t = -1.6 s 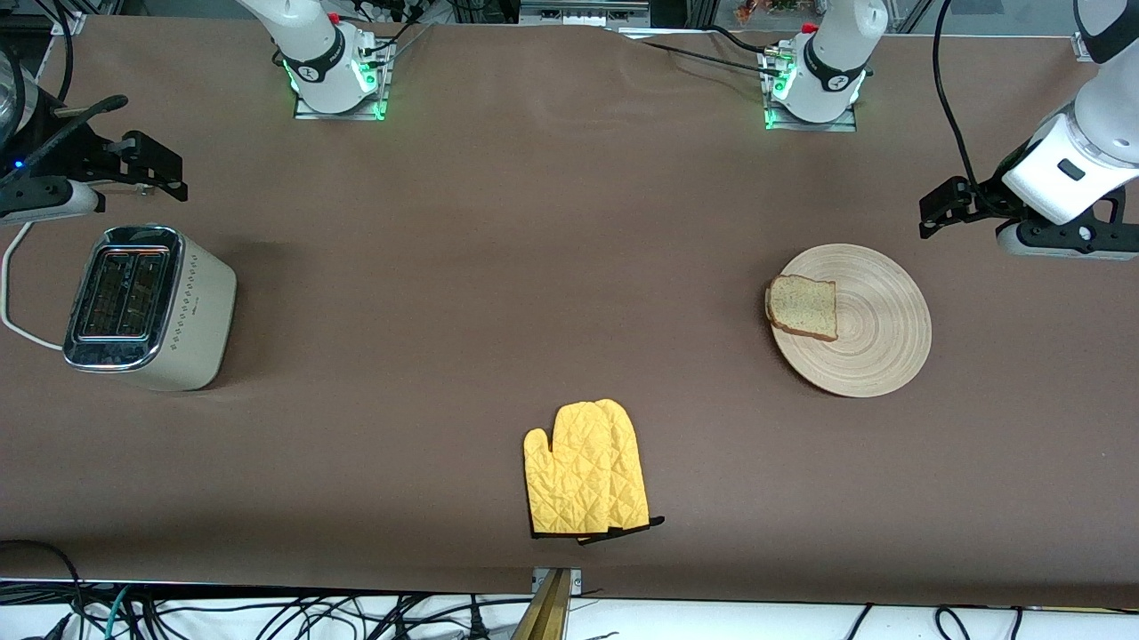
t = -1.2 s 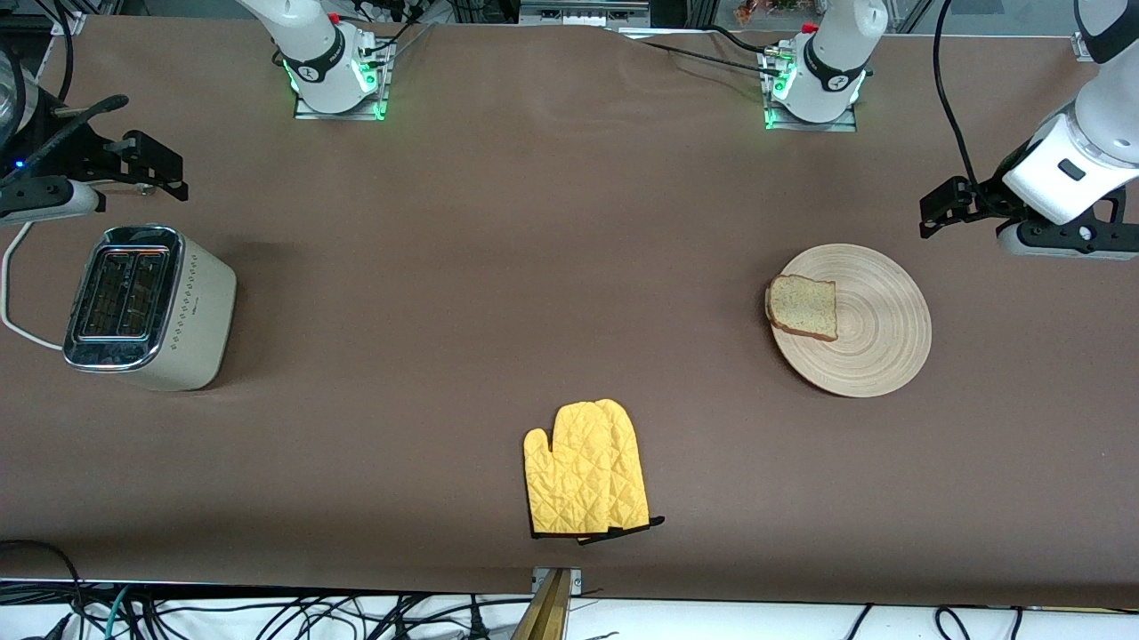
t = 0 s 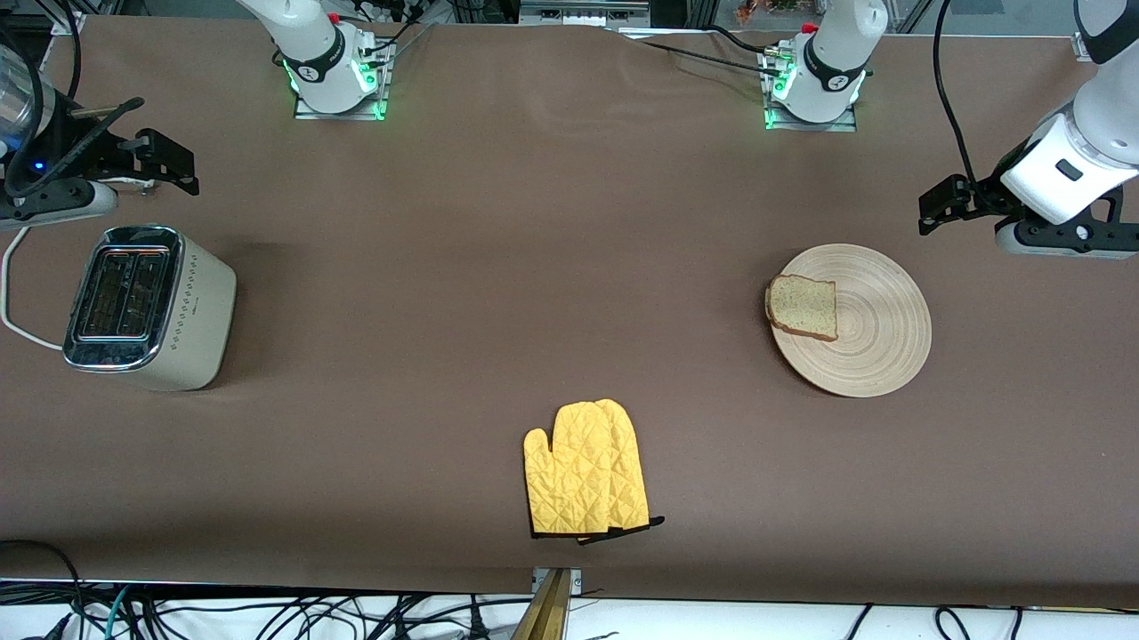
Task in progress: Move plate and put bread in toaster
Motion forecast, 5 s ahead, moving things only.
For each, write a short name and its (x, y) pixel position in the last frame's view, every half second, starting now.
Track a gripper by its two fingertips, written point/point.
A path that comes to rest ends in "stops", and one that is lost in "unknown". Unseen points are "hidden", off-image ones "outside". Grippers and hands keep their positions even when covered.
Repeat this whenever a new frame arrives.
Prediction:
round wooden plate: (851, 320) (851, 320) (851, 320) (851, 320) (851, 320) (851, 320) (848, 319) (809, 317) (717, 314) (625, 312) (589, 311)
slice of bread: (803, 308) (803, 308) (803, 308) (803, 308) (803, 308) (802, 308) (798, 308) (760, 302) (672, 295) (581, 294) (550, 292)
robot's left gripper: (924, 228)/(993, 232) (924, 228)/(993, 232) (927, 229)/(996, 234) (969, 267)/(1012, 277) (955, 296)/(968, 309) (918, 311)/(921, 322) (909, 316)/(910, 318) (880, 320)/(881, 322) (760, 326)/(760, 327) (661, 325)/(663, 326) (650, 321)/(652, 323)
robot's right gripper: (119, 200)/(193, 189) (122, 201)/(195, 189) (124, 201)/(196, 190) (127, 201)/(199, 190) (129, 202)/(201, 191) (130, 202)/(202, 191) (130, 202)/(202, 191) (130, 203)/(202, 191) (132, 203)/(203, 192) (137, 209)/(207, 198) (186, 238)/(248, 225)

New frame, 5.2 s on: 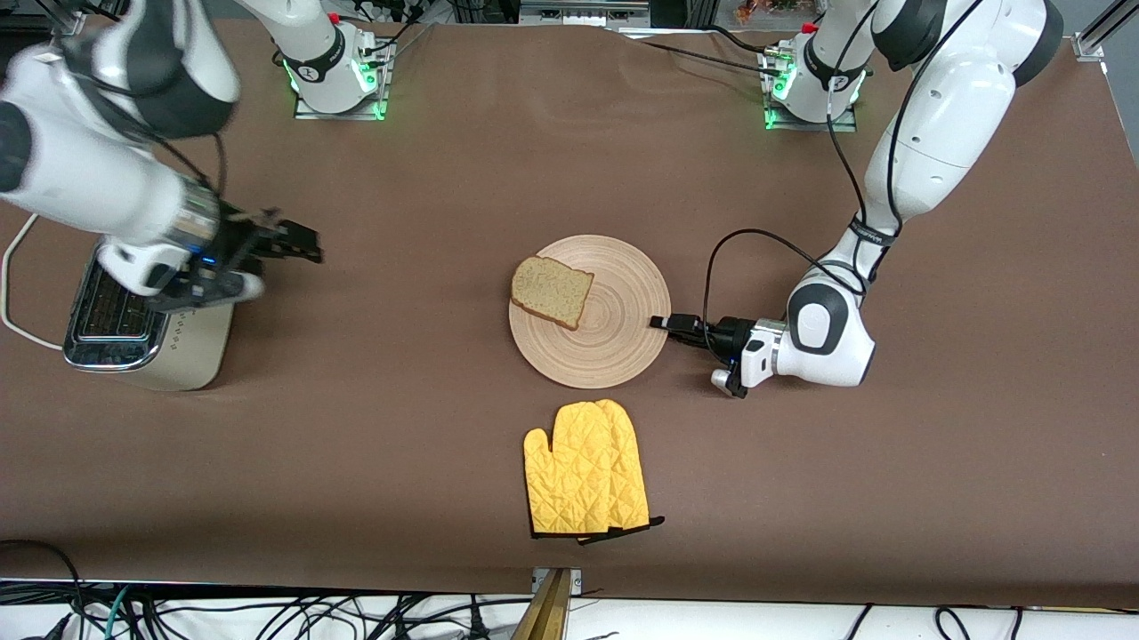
slice of bread: (552, 292) (552, 292) (552, 292) (552, 292) (552, 292) (552, 292) (552, 290) (525, 284) (431, 281) (307, 296) (224, 288)
robot's left gripper: (652, 321)/(660, 327) (741, 324)/(755, 343) (853, 303)/(882, 336) (920, 258)/(976, 289) (953, 218)/(1030, 238) (944, 223)/(1015, 237) stops
robot's right gripper: (261, 268)/(316, 257) (429, 296)/(477, 290) (477, 301)/(519, 303) (494, 286)/(527, 290) (500, 282)/(525, 285) (512, 282)/(518, 283) (516, 282)/(518, 282) (490, 270)/(492, 271) (388, 270)/(391, 270) (252, 291)/(256, 291) (114, 278)/(118, 278)

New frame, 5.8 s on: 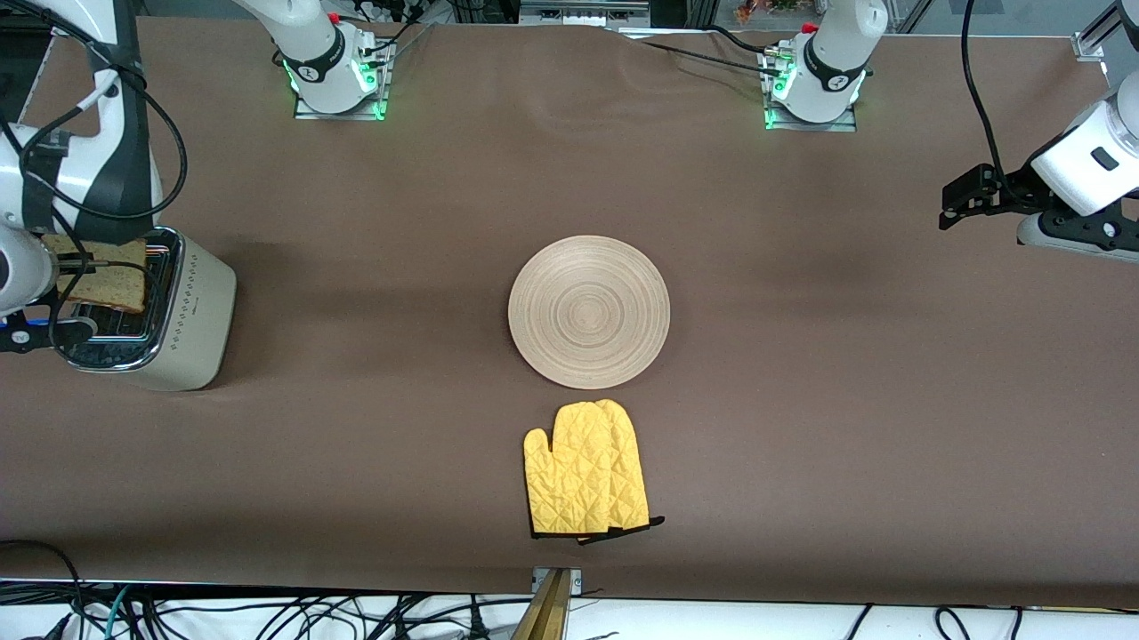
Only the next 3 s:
slice of bread: (96, 276) (106, 289) (112, 299) (113, 304) (116, 303) (126, 302) (128, 301)
robot's right gripper: (38, 266)/(42, 265) (49, 279)/(53, 279) (59, 292)/(63, 292) (49, 304)/(53, 303) (57, 306)/(61, 306) (69, 309)/(96, 308) (71, 292)/(145, 295)

